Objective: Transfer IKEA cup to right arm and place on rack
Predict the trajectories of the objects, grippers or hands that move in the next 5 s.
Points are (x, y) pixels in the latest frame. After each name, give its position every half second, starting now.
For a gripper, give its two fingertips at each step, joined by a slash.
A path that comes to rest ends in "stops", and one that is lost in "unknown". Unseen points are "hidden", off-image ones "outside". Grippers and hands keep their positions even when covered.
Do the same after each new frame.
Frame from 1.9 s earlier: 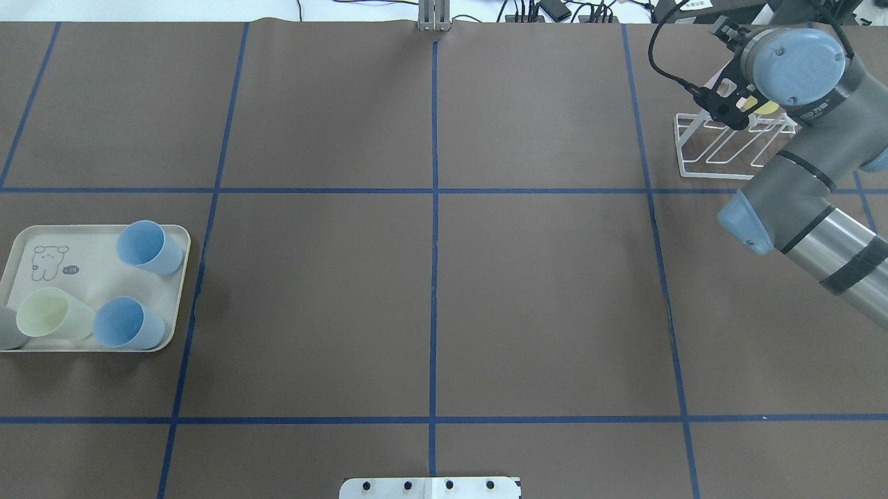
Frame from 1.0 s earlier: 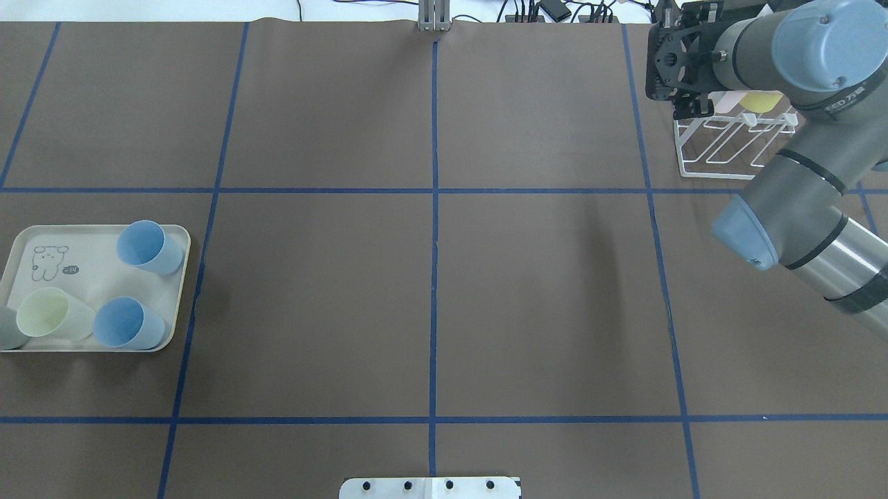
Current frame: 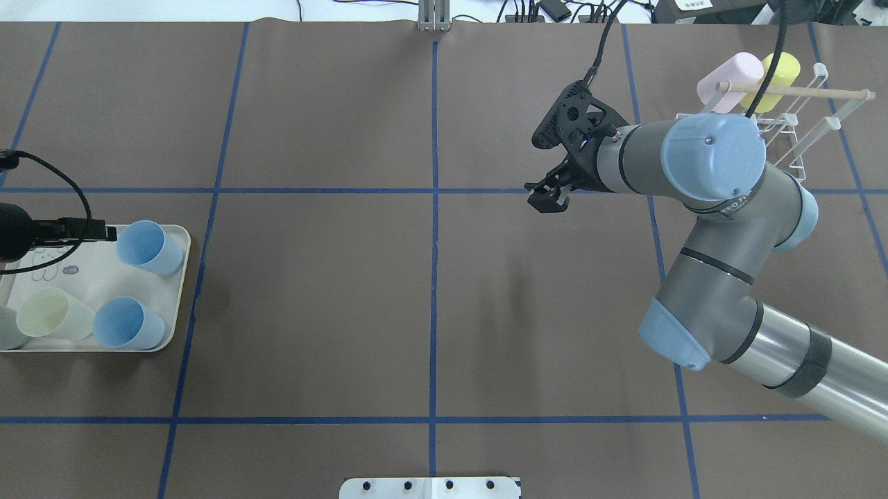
light blue cup: (150, 247) (150, 247) (150, 247) (149, 245) (142, 231) (146, 193) (211, 168) (289, 165) (347, 215) (365, 216) (383, 243)
robot's left gripper: (59, 236)/(110, 231) (77, 242)/(127, 233) (104, 238)/(133, 233) (117, 239)/(128, 237) (111, 230)/(112, 229) (99, 194)/(100, 194) (181, 165)/(181, 164) (268, 181)/(269, 181) (318, 220)/(319, 219) (339, 214)/(340, 213) (359, 243)/(359, 243)
robot's right gripper: (531, 187)/(562, 140) (519, 202)/(549, 157) (518, 203)/(548, 158) (518, 203)/(548, 158) (515, 207)/(545, 161) (491, 224)/(518, 176) (457, 251)/(483, 201) (437, 279)/(461, 227) (429, 295)/(452, 242) (422, 304)/(444, 249) (414, 304)/(437, 249)

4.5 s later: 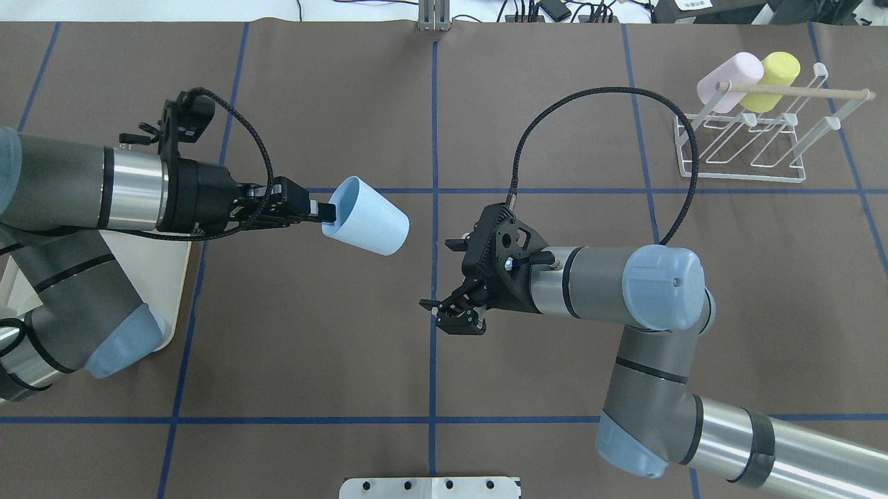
light blue cup: (365, 216) (383, 243) (399, 265) (407, 269) (408, 272) (406, 272) (405, 270) (407, 267) (426, 243) (475, 197) (573, 129)
robot's left gripper: (339, 213)/(340, 213) (359, 243)/(359, 243) (369, 262)/(370, 262) (375, 267)/(376, 267) (376, 267)/(377, 267) (375, 267)/(375, 267) (374, 267)/(375, 267) (369, 267)/(378, 264) (323, 242)/(358, 228) (250, 199)/(294, 191) (84, 167)/(135, 179)
robot's right gripper: (422, 304)/(444, 249) (414, 304)/(437, 249) (412, 305)/(435, 249) (408, 308)/(430, 252) (408, 312)/(428, 257) (406, 310)/(424, 259) (405, 305)/(420, 264) (408, 303)/(423, 262) (422, 280)/(437, 241) (474, 230)/(488, 191) (574, 160)/(578, 116)

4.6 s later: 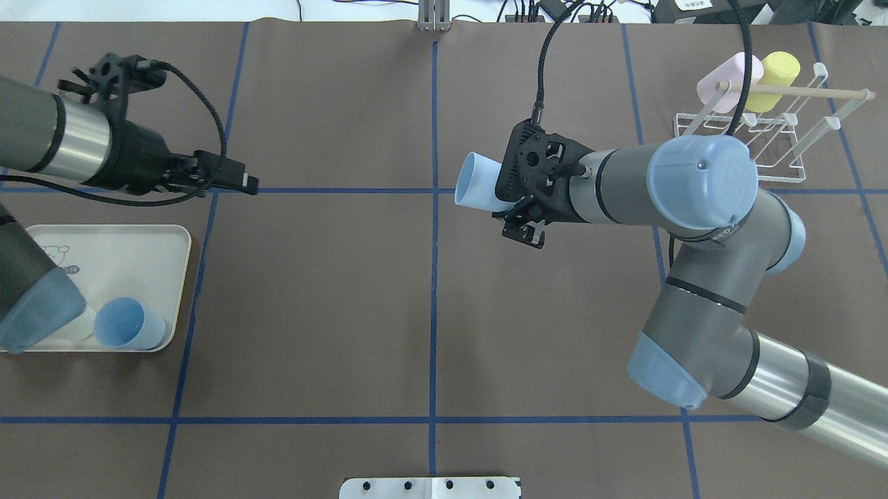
light blue cup: (488, 184) (606, 107) (724, 30) (780, 10) (806, 16) (832, 22) (837, 35) (832, 50) (829, 59) (824, 64) (819, 69)
robot's left gripper: (211, 189)/(258, 187) (40, 161)/(92, 177) outside/(4, 176) outside stops
robot's right gripper: (496, 216)/(508, 175) (612, 130)/(612, 86) (772, 19)/outside outside outside (875, 8)/outside (879, 19)/outside (875, 33)/(843, 14) (872, 40)/(840, 22) (868, 44)/(836, 26) (863, 48)/(830, 30)

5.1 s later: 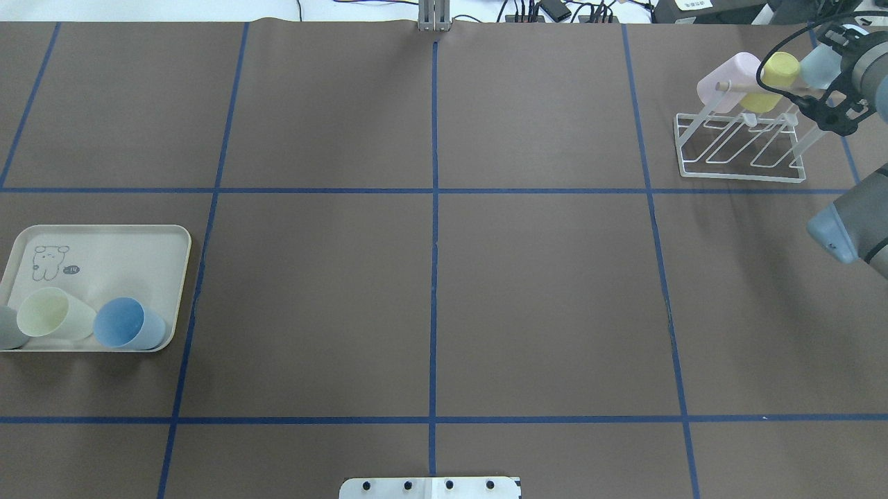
light blue cup: (819, 69) (814, 74) (810, 78) (806, 85) stops
robot's right gripper: (862, 48)/(829, 31) (858, 49)/(825, 32) (864, 51)/(820, 29) (857, 27)/(811, 0) (835, 34)/outside (769, 88)/(784, 27) (698, 119)/(730, 68) (633, 168)/(667, 124) (608, 191)/(643, 148) stops

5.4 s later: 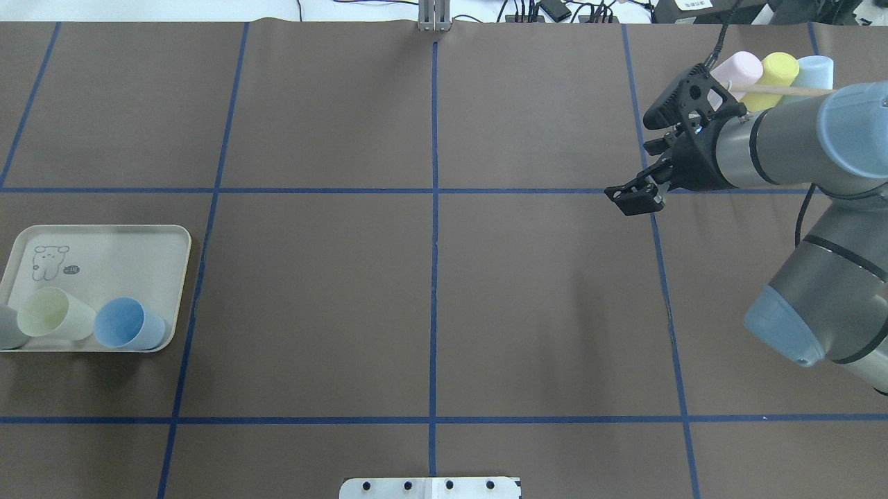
grey cup: (7, 327) (5, 323) hidden hidden (1, 173) (67, 151) (210, 139) (332, 166) (406, 199) (427, 218) (430, 225)
robot's left gripper: outside outside outside outside outside outside (177, 146)/(177, 145) (321, 187)/(321, 186) (367, 212)/(367, 212) (390, 233)/(391, 232) (392, 237)/(393, 236)
robot's right gripper: (609, 194)/(644, 151) (609, 194)/(644, 152) (599, 198)/(632, 155) (550, 212)/(577, 166) (517, 232)/(537, 183) (497, 242)/(514, 190) (456, 235)/(474, 180) (437, 259)/(452, 202) (431, 266)/(446, 208) stops

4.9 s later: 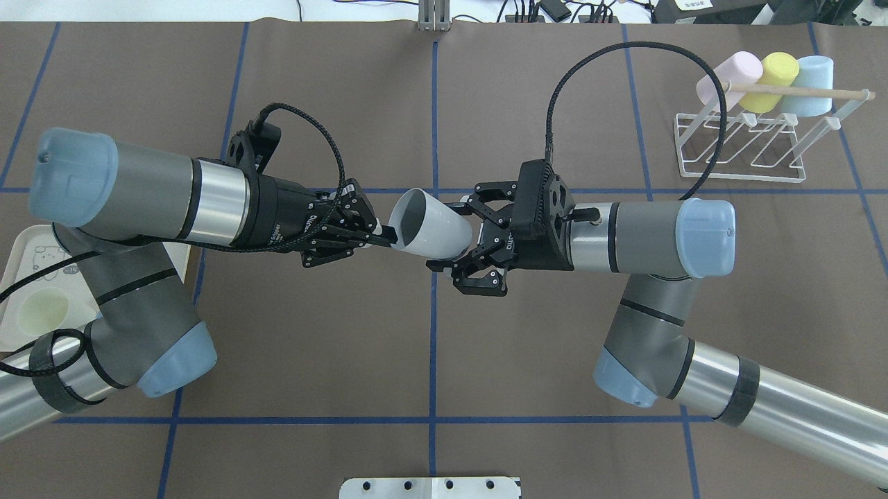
grey cup: (430, 225) (430, 225) (435, 219) (480, 188) (539, 155) (616, 120) (788, 72) (838, 80) (841, 97) (831, 107) (817, 107)
robot's left gripper: (392, 237)/(393, 236) (392, 237)/(393, 236) (367, 234)/(392, 207) (288, 217)/(331, 190) (148, 205)/(200, 198) (31, 182)/(87, 190) outside/(1, 184) stops
robot's right gripper: (430, 265)/(443, 211) (428, 259)/(438, 217) (435, 254)/(446, 213) (477, 218)/(488, 179) (547, 181)/(553, 141) (660, 119)/(659, 75) (820, 70)/(802, 32) outside/(871, 29) (882, 83)/(845, 58) (867, 97)/(831, 75) (849, 94)/(814, 74)

